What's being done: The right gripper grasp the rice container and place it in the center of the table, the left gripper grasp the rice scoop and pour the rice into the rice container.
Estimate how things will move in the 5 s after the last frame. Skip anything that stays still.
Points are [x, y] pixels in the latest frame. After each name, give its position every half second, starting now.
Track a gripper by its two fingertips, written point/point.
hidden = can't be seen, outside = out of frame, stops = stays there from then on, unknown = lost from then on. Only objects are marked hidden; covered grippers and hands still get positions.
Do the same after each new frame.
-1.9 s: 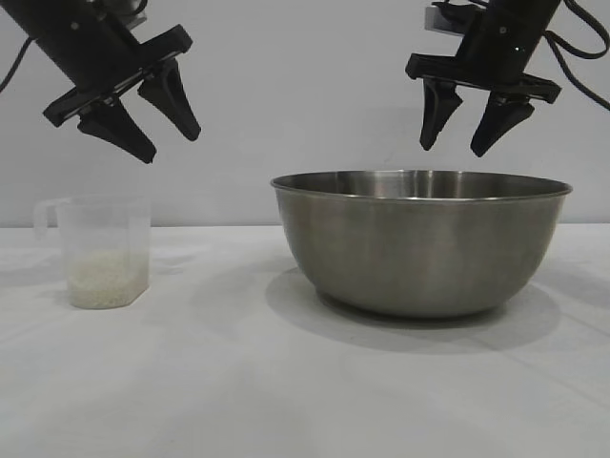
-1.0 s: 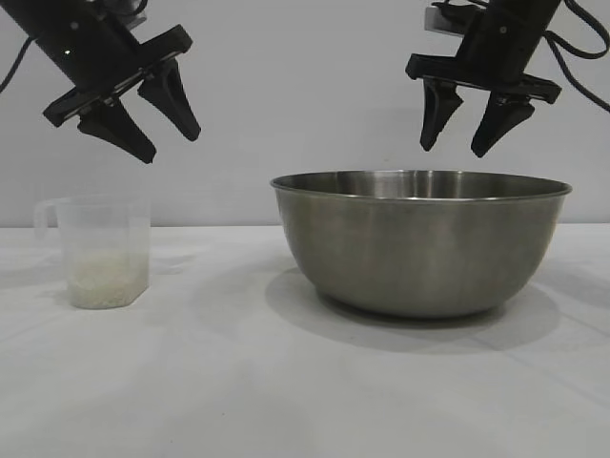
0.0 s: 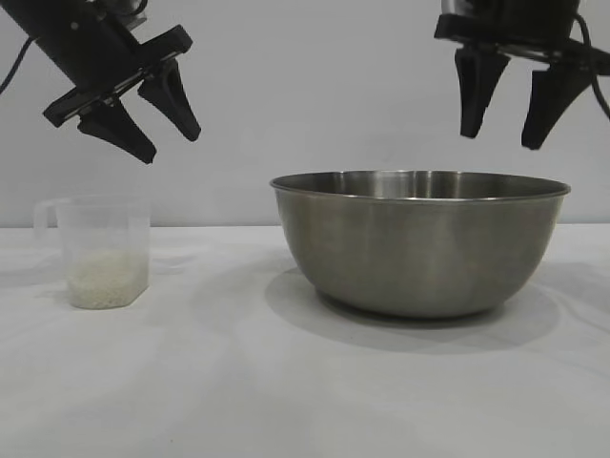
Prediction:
stainless steel bowl: [421, 239] [416, 237] [390, 230] [329, 237] [315, 239] stops
right gripper: [468, 135]/[531, 147] [475, 219]/[530, 230] [484, 233]/[500, 238] [434, 238]/[447, 242] [395, 247]/[448, 262] [421, 154]/[489, 160] [505, 58]/[581, 58] outside outside outside outside

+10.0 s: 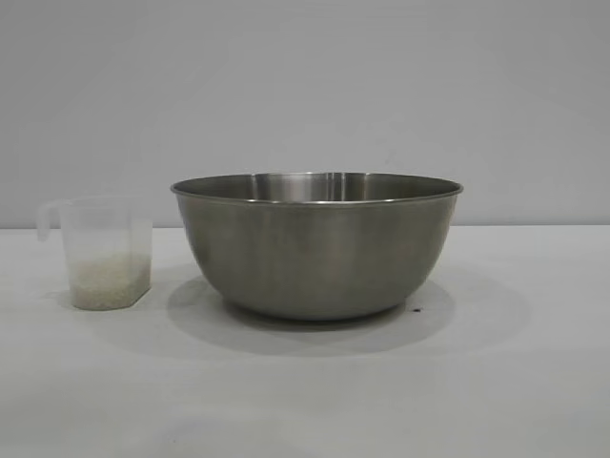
clear plastic measuring cup: [103, 250] [103, 250] [103, 250] [103, 250] [103, 250] [103, 250] [103, 250] [103, 250] [103, 250] [103, 238] [105, 212]
white rice: [108, 281] [108, 281] [108, 281] [108, 281] [108, 281] [108, 281] [108, 281] [108, 281] [108, 281] [105, 268] [99, 240]
left gripper: outside outside outside outside outside outside outside [57, 217]/[43, 237] [79, 222]/[57, 237] [96, 213]/[71, 224] [105, 188]/[86, 191]

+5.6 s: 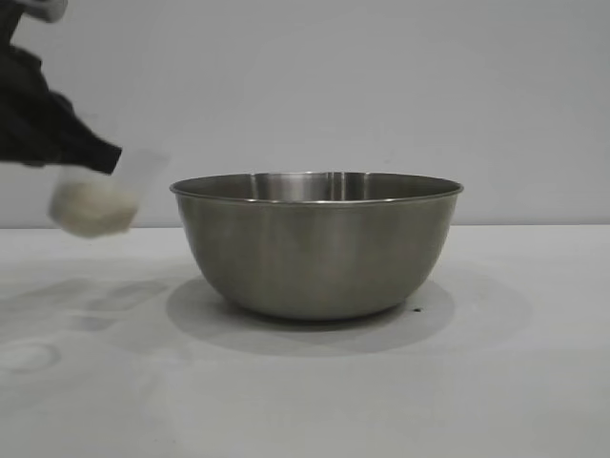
clear plastic measuring cup: [106, 183] [195, 94] [263, 34] [269, 67] [275, 100] [278, 114] [282, 111] [267, 81] [226, 99] [177, 152] [128, 206]
white rice: [92, 209] [180, 119] [249, 61] [262, 104] [275, 147] hidden hidden hidden hidden hidden hidden
left gripper: [115, 160]/[103, 156] [182, 92]/[171, 86] [243, 41]/[232, 36] [280, 46]/[272, 49] [318, 51]/[311, 62] [338, 55]/[331, 70] [339, 49]/[333, 64] [276, 79]/[267, 84] [217, 122]/[205, 122] [182, 158]/[169, 157] [146, 194]/[133, 193]

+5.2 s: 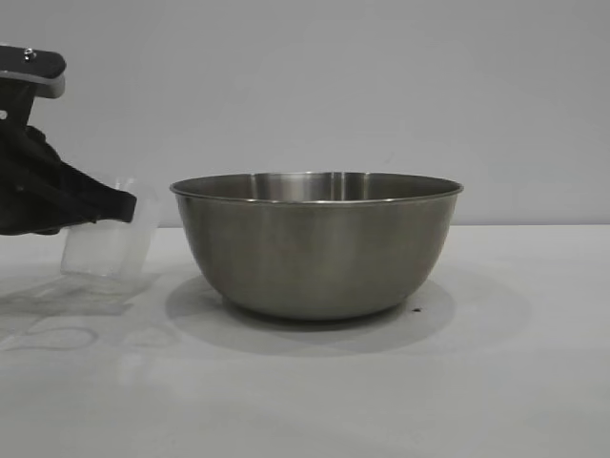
clear plastic measuring cup: [109, 227] [110, 244] stops
left gripper: [132, 208]/[118, 207] [115, 235]/[93, 228] [81, 229]/[52, 222] [52, 145]/[42, 130] [51, 70]/[23, 39] [51, 23]/[0, 27] outside outside outside outside outside

